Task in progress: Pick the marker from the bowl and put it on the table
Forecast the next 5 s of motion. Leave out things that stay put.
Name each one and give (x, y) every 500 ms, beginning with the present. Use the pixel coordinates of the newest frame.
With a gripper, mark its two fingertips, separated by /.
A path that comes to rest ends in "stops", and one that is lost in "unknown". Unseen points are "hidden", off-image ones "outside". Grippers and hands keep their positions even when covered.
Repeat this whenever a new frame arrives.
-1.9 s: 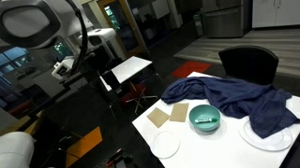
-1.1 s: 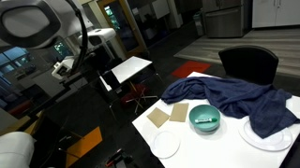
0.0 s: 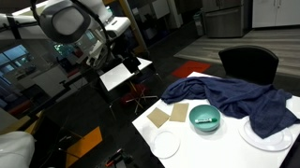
gripper: (142, 75)/(139, 65) (165, 75)/(163, 63) (182, 86)/(179, 74) (188, 100)/(185, 87) (192, 110)/(190, 98) (193, 113)/(190, 101) (196, 114)/(194, 101) (200, 116)/(198, 106) (202, 120)/(200, 110) (206, 121)/(203, 112) (208, 122)/(204, 113)

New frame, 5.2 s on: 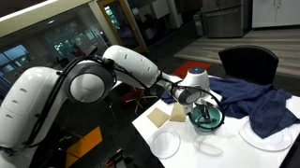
green and white marker: (206, 121) (206, 121) (206, 121) (206, 115) (204, 107) (200, 108) (194, 117) (191, 121) (190, 125) (191, 131) (189, 135)
gripper: (208, 123)/(204, 114) (209, 124)/(206, 117) (209, 122)/(208, 119) (210, 118)/(209, 115) (207, 109)/(206, 107) (205, 108)/(204, 106) (196, 120)/(197, 117) (190, 126)/(192, 123) (191, 128)/(193, 125) (191, 133)/(193, 131) (189, 137)/(191, 134)

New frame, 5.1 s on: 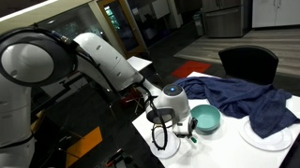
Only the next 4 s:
green and white marker: (188, 135) (188, 138) (188, 140) (189, 142) (189, 142) (188, 143) stops
gripper: (189, 137)/(191, 135) (187, 141)/(190, 139) (187, 144)/(189, 142) (184, 146)/(192, 139) (182, 143)/(194, 133) (181, 140)/(192, 128) (182, 132)/(188, 117) (172, 122)/(174, 107) (169, 121)/(171, 107)

